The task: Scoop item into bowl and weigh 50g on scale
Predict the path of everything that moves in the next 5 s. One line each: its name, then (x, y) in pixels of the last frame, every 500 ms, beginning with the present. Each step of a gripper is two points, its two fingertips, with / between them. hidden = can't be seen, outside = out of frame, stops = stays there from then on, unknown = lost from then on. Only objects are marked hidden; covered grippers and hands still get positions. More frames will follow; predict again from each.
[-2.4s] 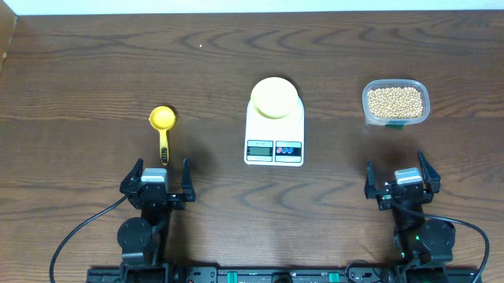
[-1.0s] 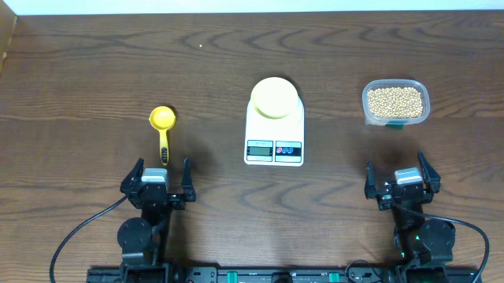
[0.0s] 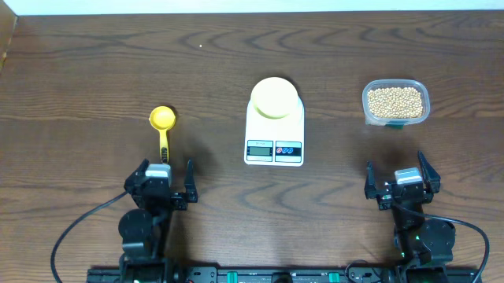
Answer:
yellow measuring scoop: (163, 129) (163, 129) (163, 129) (163, 129) (163, 129) (163, 129) (163, 129) (163, 127) (149, 100) (151, 91) (169, 85)
robot's left gripper: (148, 159)/(189, 162) (142, 132)/(184, 135) (140, 107)/(182, 110) (120, 106)/(156, 98) (127, 113)/(161, 106) (134, 117)/(157, 115) (150, 120)/(162, 119) (155, 117)/(156, 117) (133, 84)/(134, 84) (134, 81)/(136, 81) (157, 75)/(158, 75)

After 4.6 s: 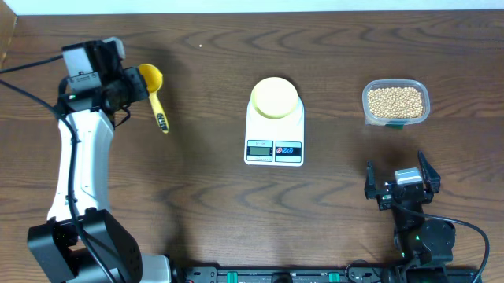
yellow measuring scoop: (152, 90) (173, 83) (180, 74) (182, 67) (191, 55) (205, 39) (212, 41) (217, 47) (220, 51) (225, 50) (252, 58)
robot's left gripper: (139, 79)/(140, 79) (162, 72)/(163, 72) (170, 68)/(171, 67) (170, 68)/(170, 67) (179, 47)/(179, 46) (191, 36)/(192, 35) (198, 38)/(199, 37) (200, 46)/(201, 45) (206, 50)/(207, 49) (211, 55)/(211, 53) (236, 61)/(237, 59)
robot's right gripper: (370, 162)/(415, 153) (370, 162)/(415, 153) (371, 161)/(417, 153) (375, 160)/(421, 153) (363, 157)/(411, 142) (338, 107)/(377, 74) (293, 72)/(308, 32) (286, 79)/(299, 44) (251, 73)/(275, 60) (257, 59)/(282, 57) (259, 67)/(274, 66)

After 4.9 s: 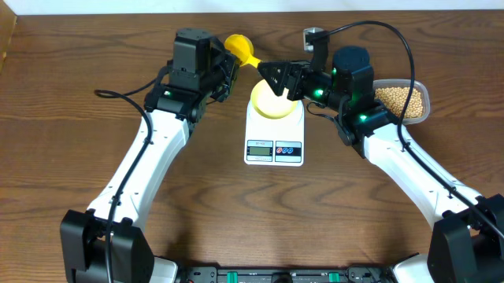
yellow measuring scoop: (251, 57) (253, 58) (255, 64) (259, 66) (259, 67) (261, 69) (280, 68) (299, 68) (306, 68) stops
robot's left gripper: (236, 61)/(236, 59) (238, 62)/(238, 60) (242, 69)/(242, 67) (245, 70)/(245, 68) (245, 70)/(245, 68) (243, 79)/(248, 60) (225, 74)/(236, 56) (193, 88)/(219, 84) (173, 89)/(210, 90) (182, 90)/(218, 100) (220, 106)/(251, 117)
robot's right gripper: (259, 67)/(276, 65) (259, 67)/(270, 65) (260, 67)/(265, 66) (261, 70)/(265, 69) (263, 69)/(263, 69) (267, 71)/(267, 71) (295, 65)/(295, 65) (304, 68)/(304, 68) (308, 70)/(308, 70) stops

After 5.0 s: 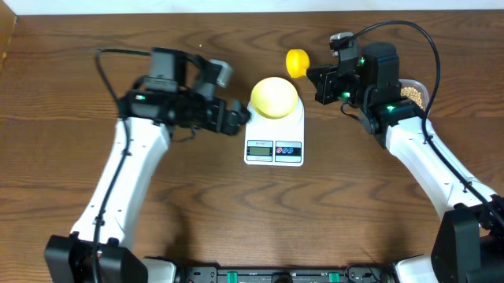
yellow measuring scoop: (308, 71) (309, 72) (310, 73) (318, 71) (323, 69) (324, 70) (324, 74) (325, 78) (326, 80) stops
robot's left gripper: (220, 106)/(251, 117) (259, 142)/(293, 156) (269, 154)/(298, 173) (282, 137)/(310, 158) (283, 137)/(310, 158) (288, 133)/(314, 156) (291, 129)/(317, 152) (285, 136)/(312, 158) (282, 140)/(310, 160) (286, 148)/(313, 170) (280, 150)/(306, 173)
robot's right gripper: (308, 71)/(308, 71) (309, 73)/(309, 73) (310, 74)/(310, 74) (316, 73)/(316, 73) (323, 69)/(323, 69) (323, 71)/(323, 71) (323, 75)/(323, 75) (323, 80)/(323, 80) (324, 81)/(324, 81) stops

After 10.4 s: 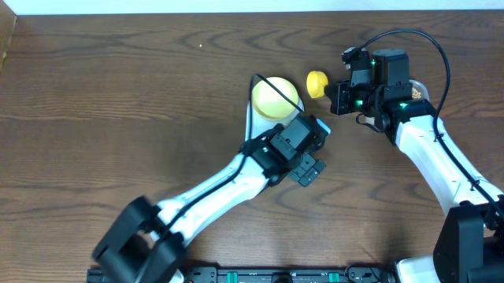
yellow measuring scoop: (328, 88) (332, 88) (335, 89) stops
robot's left gripper: (288, 139)/(316, 166) (246, 110)/(284, 132) (203, 103)/(245, 116) (203, 103)/(245, 116) (205, 113)/(243, 134) (185, 124)/(219, 148) (192, 122)/(223, 150) (195, 120)/(225, 147) (197, 125)/(226, 154) stops
robot's right gripper: (326, 89)/(326, 89) (326, 90)/(326, 90) (334, 90)/(334, 90) stops

